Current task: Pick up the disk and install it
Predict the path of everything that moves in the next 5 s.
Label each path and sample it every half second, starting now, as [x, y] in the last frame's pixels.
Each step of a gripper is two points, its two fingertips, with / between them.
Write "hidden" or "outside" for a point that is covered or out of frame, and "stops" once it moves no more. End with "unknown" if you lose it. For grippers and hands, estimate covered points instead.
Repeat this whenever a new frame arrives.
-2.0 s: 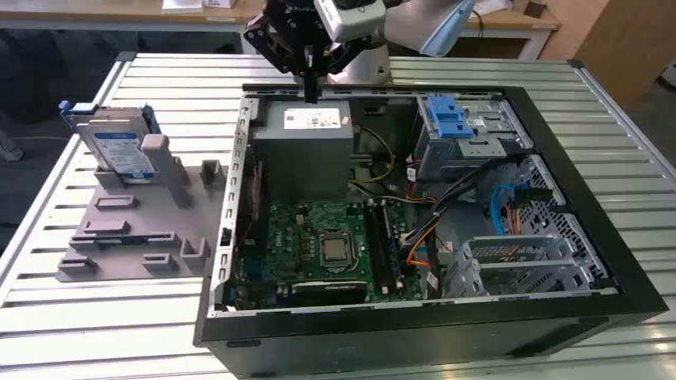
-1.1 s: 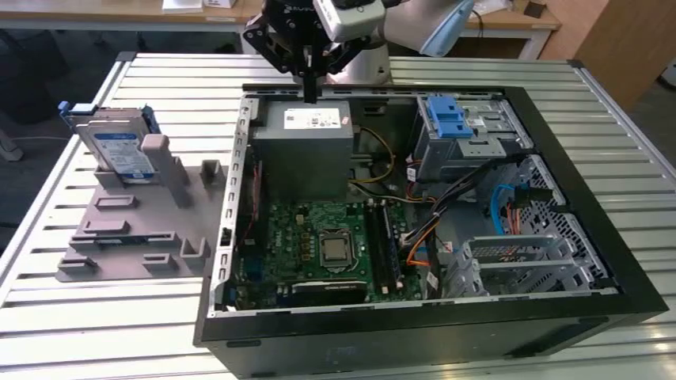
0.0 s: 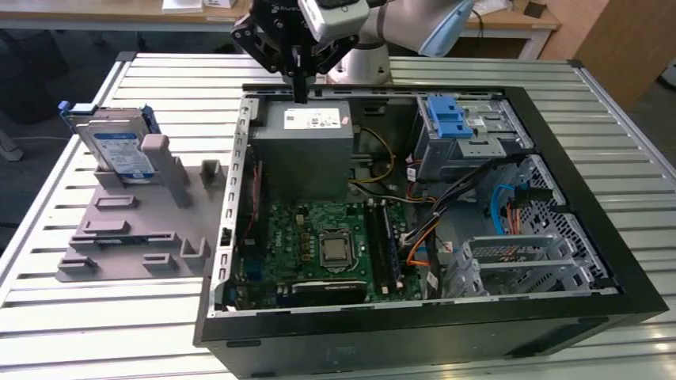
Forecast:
gripper: [304, 101]/[304, 101] [300, 101]/[300, 101] [296, 101]/[296, 101] [292, 102]/[292, 102] [288, 102]/[288, 102] [284, 102]/[284, 102] [280, 102]/[280, 102] [276, 102]/[275, 102] [271, 102]/[271, 102] [267, 103]/[267, 103] [263, 103]/[262, 103]

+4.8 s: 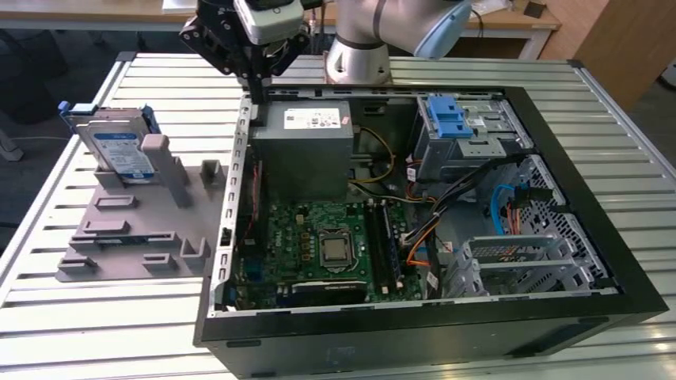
gripper: [264, 103]/[264, 103] [260, 103]/[259, 103] [255, 103]/[255, 103] [251, 103]/[250, 103] [246, 103]/[246, 103] [241, 104]/[241, 104] [236, 104]/[236, 104] [232, 104]/[231, 104] [227, 104]/[226, 104] [222, 104]/[221, 104] [217, 104]/[216, 104]

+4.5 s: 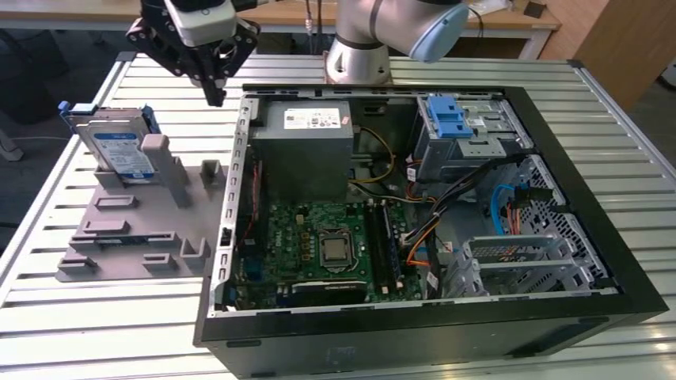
gripper: [222, 104]/[221, 104] [217, 104]/[216, 104] [212, 105]/[211, 105] [207, 105]/[206, 105] [201, 105]/[201, 105] [196, 105]/[196, 105] [191, 105]/[190, 105] [186, 106]/[185, 106] [180, 106]/[180, 106] [175, 106]/[174, 106] [170, 106]/[169, 106]

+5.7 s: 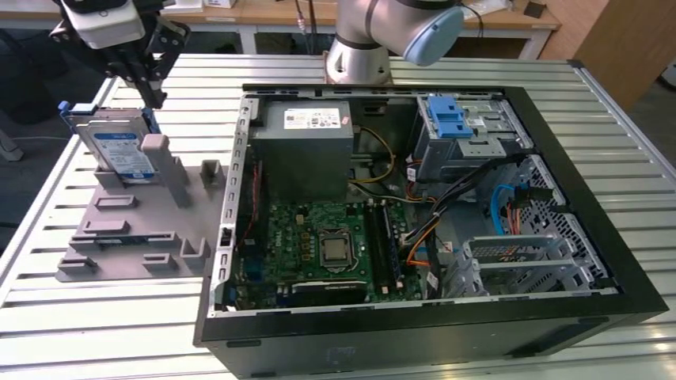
gripper: [162, 106]/[161, 106] [156, 107]/[156, 107] [150, 107]/[150, 107] [144, 107]/[144, 107] [138, 107]/[137, 107] [131, 105]/[130, 105] [126, 101]/[126, 101] [120, 100]/[120, 100] [115, 100]/[114, 100] [109, 100]/[109, 100] [103, 100]/[103, 100]

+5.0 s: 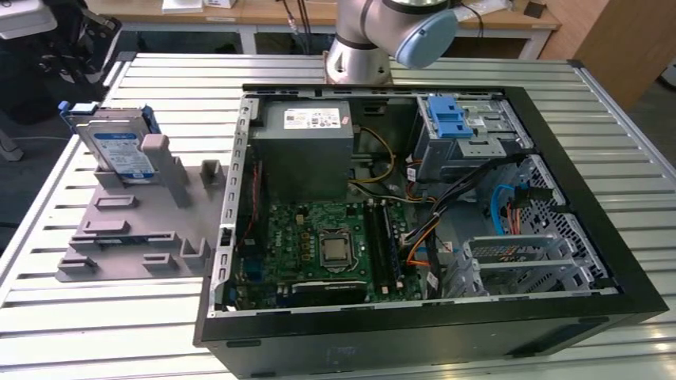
gripper: [103, 100]/[103, 100] [97, 100]/[96, 100] [90, 99]/[90, 99] [83, 99]/[83, 99] [77, 99]/[76, 99] [69, 99]/[69, 99] [62, 97]/[62, 97] stops

